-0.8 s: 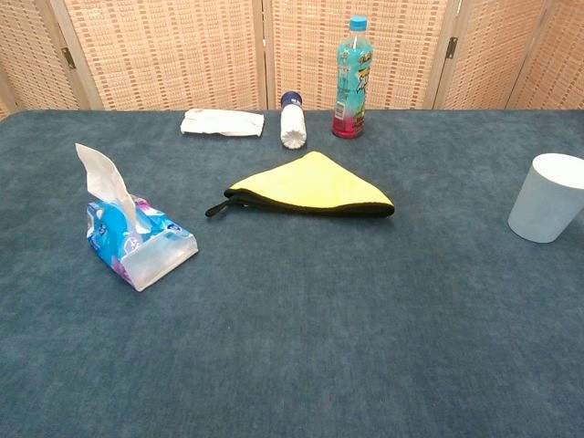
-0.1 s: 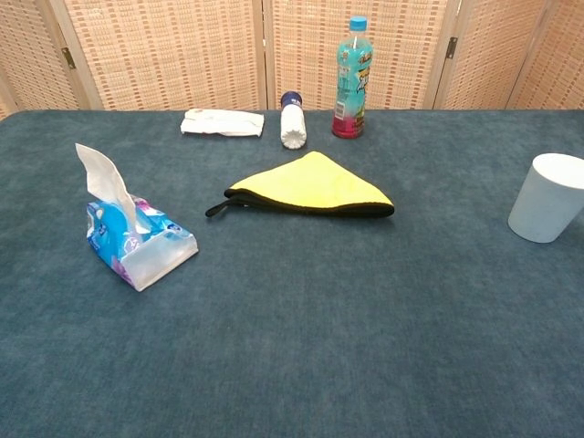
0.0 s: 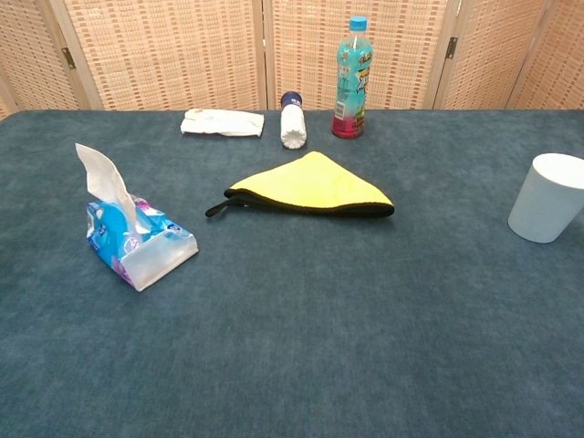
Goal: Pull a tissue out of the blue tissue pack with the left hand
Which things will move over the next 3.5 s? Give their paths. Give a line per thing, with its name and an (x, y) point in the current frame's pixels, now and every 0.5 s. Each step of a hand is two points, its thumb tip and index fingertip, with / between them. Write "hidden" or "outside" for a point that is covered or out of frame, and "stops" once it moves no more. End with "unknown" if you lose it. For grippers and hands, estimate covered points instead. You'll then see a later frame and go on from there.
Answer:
white tissue: (109, 185) (109, 185) (109, 185) (119, 186) (126, 187) (119, 185) (108, 187) (92, 137)
left robot hand: outside (35, 244)/(82, 130) (96, 246)/(152, 149) (109, 236)/(167, 144) (118, 223)/(175, 139) (108, 206)/(147, 154) (108, 188)/(112, 184) (72, 103)/(77, 97)

